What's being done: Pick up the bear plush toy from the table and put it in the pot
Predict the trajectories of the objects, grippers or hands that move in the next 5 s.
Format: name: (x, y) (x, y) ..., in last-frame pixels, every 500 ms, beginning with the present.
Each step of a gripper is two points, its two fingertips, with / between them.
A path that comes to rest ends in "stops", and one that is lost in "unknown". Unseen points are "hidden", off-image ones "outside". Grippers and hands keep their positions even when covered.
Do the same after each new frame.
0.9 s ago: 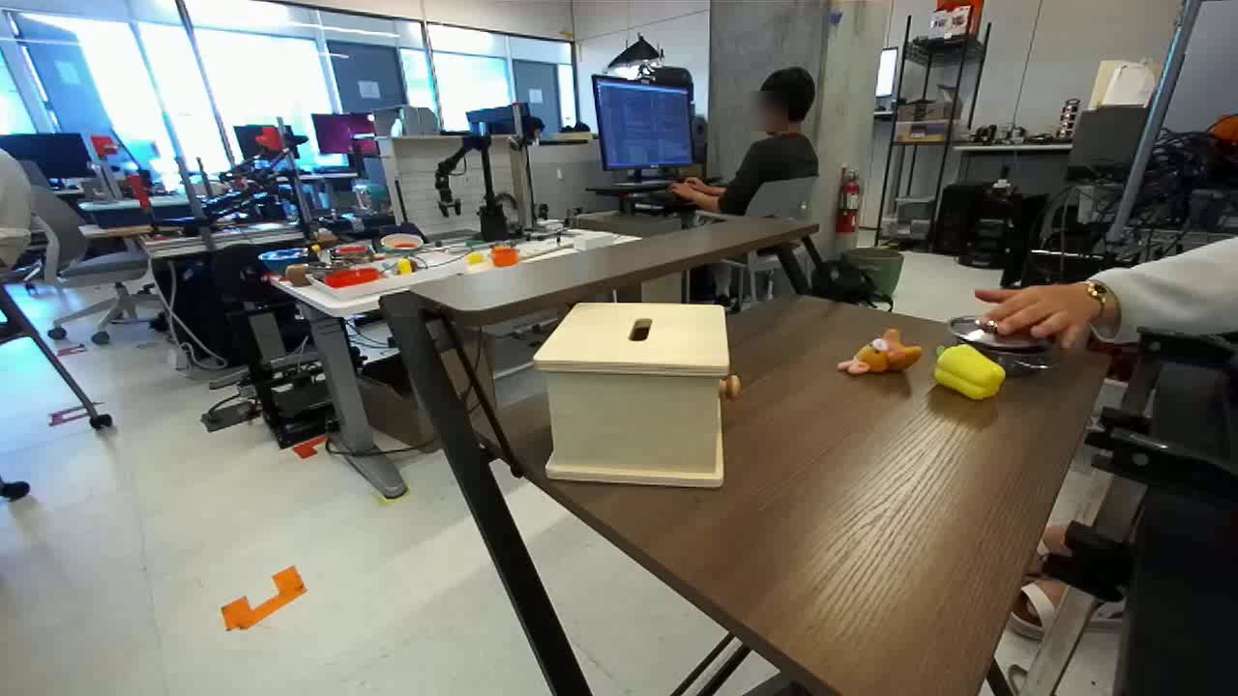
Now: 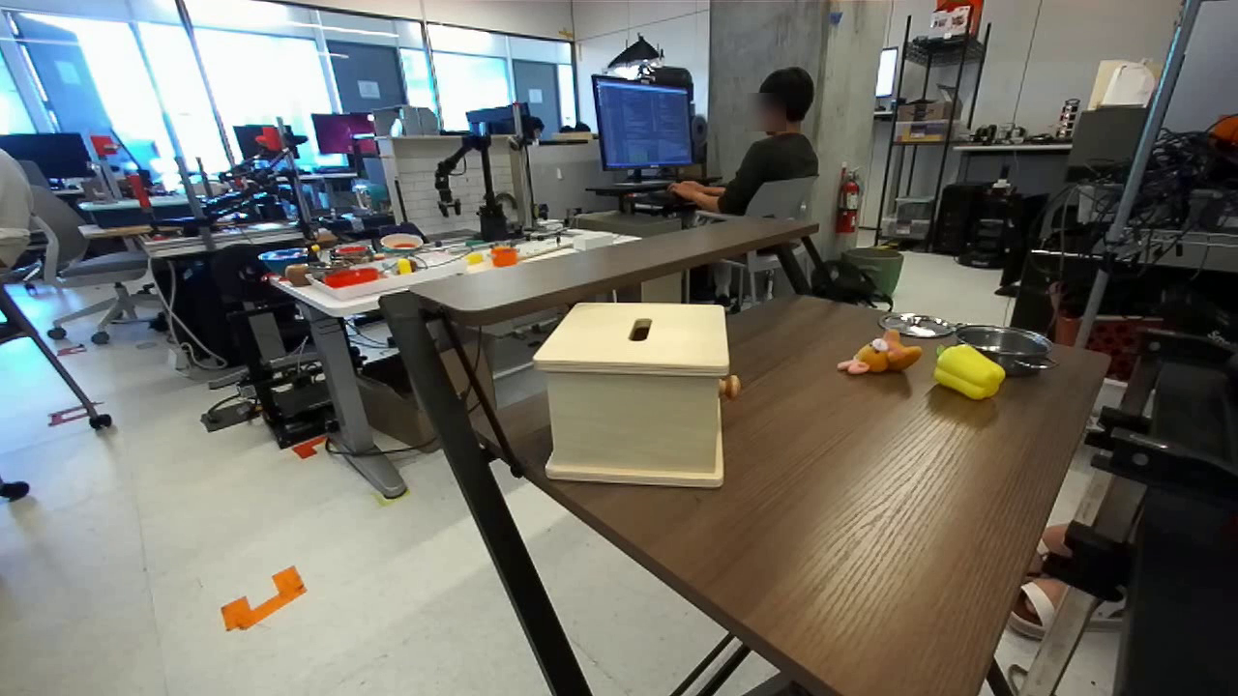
orange bear plush toy: (882, 356) (882, 356) (882, 356) (882, 356) (882, 356) (882, 356) (882, 356) (883, 359) (896, 346) (921, 299) (961, 258)
gripper: outside outside outside outside (1021, 129)/(1022, 135) (924, 252)/(919, 266) (889, 325)/(886, 344) (874, 361)/(873, 374) (885, 354)/(885, 358) (887, 310)/(886, 313) (946, 266)/(946, 268)

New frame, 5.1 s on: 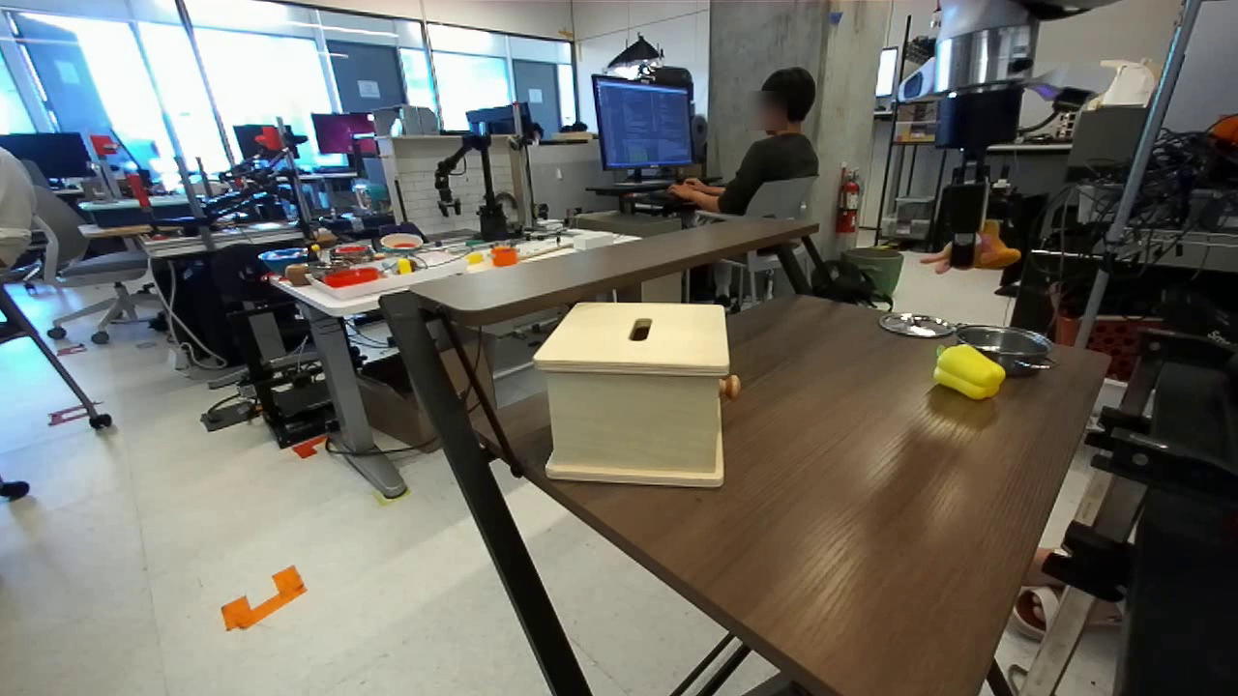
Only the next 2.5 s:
orange bear plush toy: (977, 249) (1019, 278) (1033, 300) (1024, 319) (1009, 325) (1006, 340)
gripper: (962, 262)/(962, 265) (1004, 290)/(1005, 292) (1018, 311)/(1019, 315) (1008, 329)/(1008, 333) (994, 335)/(994, 339) (988, 323)/(986, 339)

